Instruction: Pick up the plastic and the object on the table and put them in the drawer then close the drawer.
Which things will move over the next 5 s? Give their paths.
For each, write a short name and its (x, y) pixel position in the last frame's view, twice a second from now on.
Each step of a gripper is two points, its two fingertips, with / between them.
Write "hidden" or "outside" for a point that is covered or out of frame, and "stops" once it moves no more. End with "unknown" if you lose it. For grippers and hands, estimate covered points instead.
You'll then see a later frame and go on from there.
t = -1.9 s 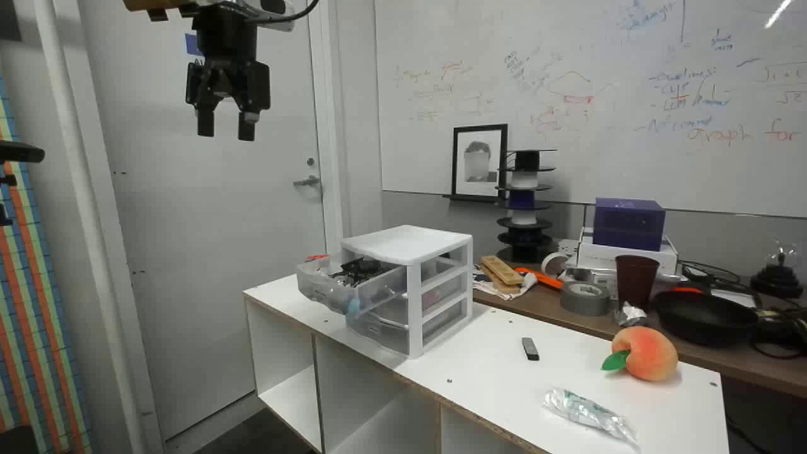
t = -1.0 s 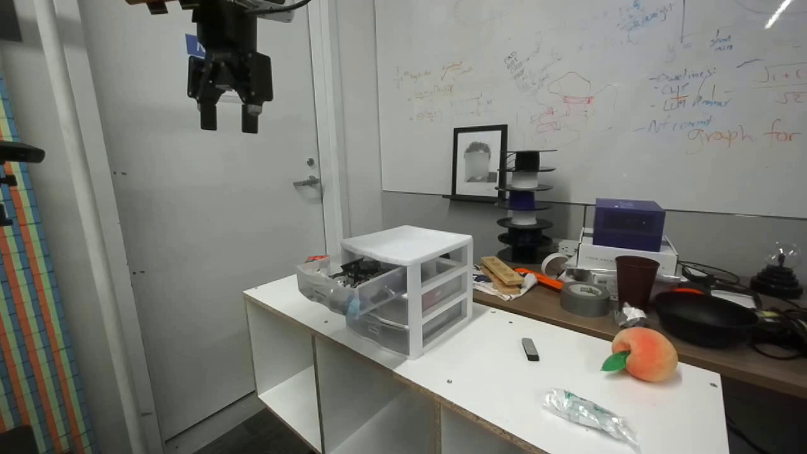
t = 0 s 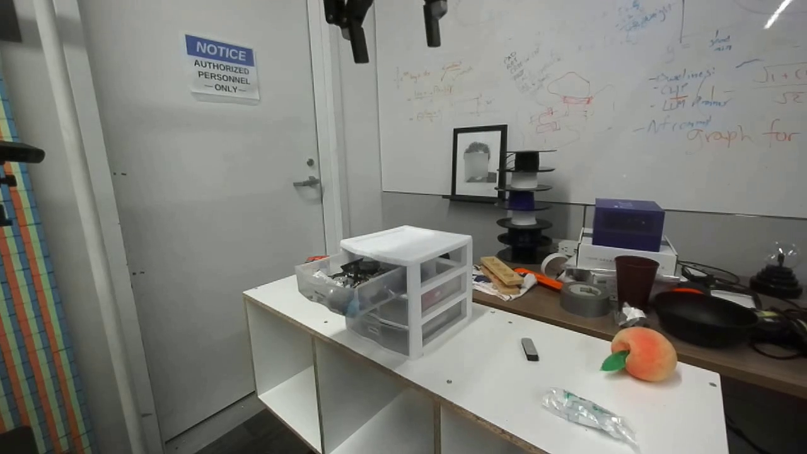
gripper: (436, 46)/(367, 62) (491, 108)/(409, 110) (487, 98)/(405, 102) (547, 153)/(458, 152) (658, 304)/(550, 290) (637, 379)/(549, 371) (570, 358)/(509, 360) (570, 347)/(516, 354) (564, 349)/(510, 352) (546, 357)/(510, 357) (540, 359)/(528, 359)

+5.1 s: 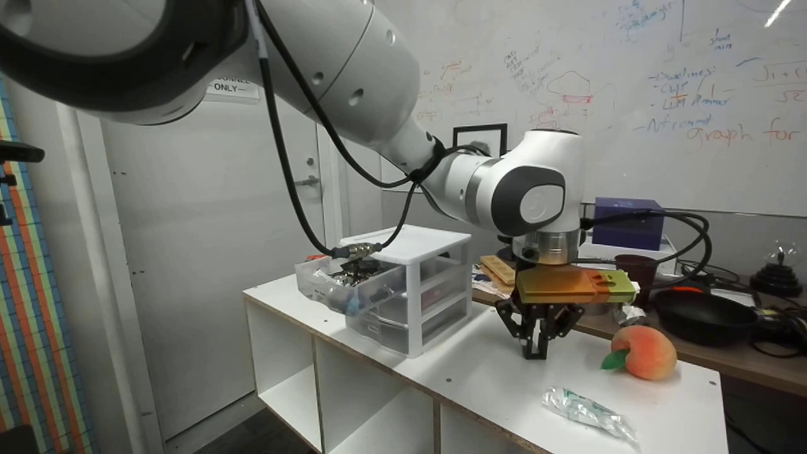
small dark gray stick: (533, 349) (533, 350) (500, 306) (446, 263) (373, 257) (359, 271) (355, 276) (348, 270) (349, 273) stops
gripper: (540, 359)/(528, 359) (540, 360)/(528, 359) (507, 311)/(495, 310) (460, 265)/(447, 264) (378, 259)/(364, 258) (366, 279)/(353, 278) (362, 278)/(350, 277) (360, 272)/(346, 271) (395, 252)/(349, 247) (466, 204)/(406, 190) (624, 227)/(544, 194)

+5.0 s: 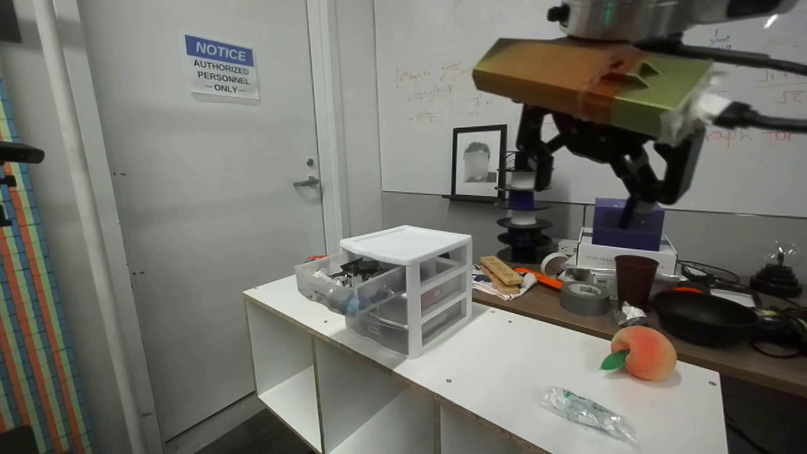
clear plastic wrapper: (588, 414) (588, 414) (588, 414) (588, 414) (588, 414) (588, 414) (588, 413) (591, 411) (594, 404) (575, 329) (520, 247)
gripper: (624, 227)/(544, 194) (685, 326)/(621, 267) (632, 360)/(602, 302) (575, 360)/(564, 309) (572, 400)/(567, 346) (582, 425)/(576, 369) (578, 440)/(573, 393) (579, 417)/(577, 401) (582, 410)/(582, 409) (565, 335)/(564, 334) (508, 251)/(507, 251)

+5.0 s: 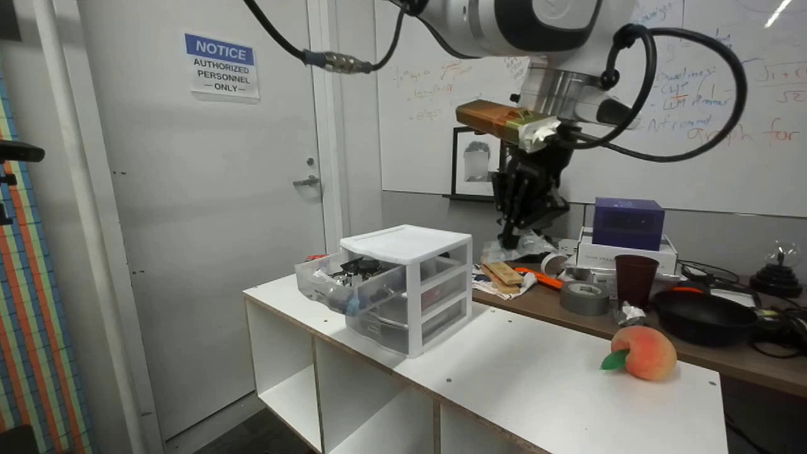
clear plastic wrapper: (520, 247) (419, 227) (355, 235) (350, 253) (345, 263) stops
gripper: (508, 251)/(507, 251) (411, 229)/(411, 228) (318, 235)/(317, 235) (356, 254)/(356, 254) (351, 276)/(350, 275) (342, 272)/(341, 270) (354, 265)/(329, 247) (305, 262)/(261, 231) (311, 310)/(261, 285) (313, 340)/(278, 326) (309, 323)/(305, 322)

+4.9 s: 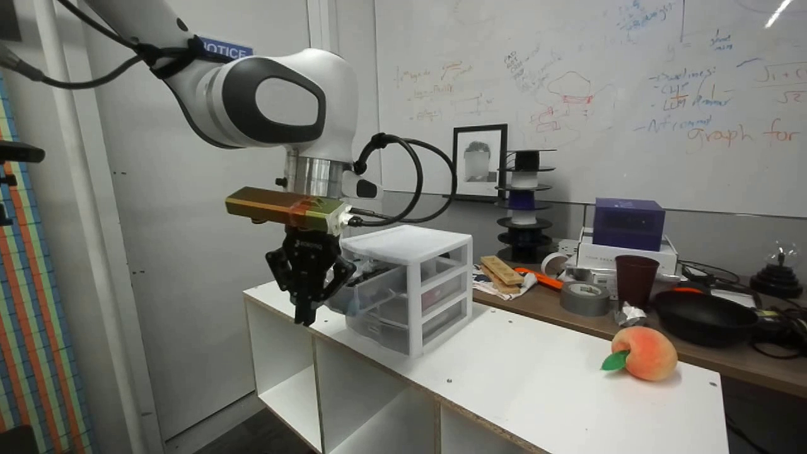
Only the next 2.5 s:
clear plastic wrapper: (343, 270) (366, 264) hidden hidden hidden hidden
translucent plastic drawer: (357, 279) (377, 272) (397, 265) (404, 263) stops
gripper: (309, 325)/(300, 323) (336, 314)/(333, 314) (361, 287)/(359, 287) (372, 285)/(370, 285) (352, 281)/(350, 281) (298, 247)/(296, 246)

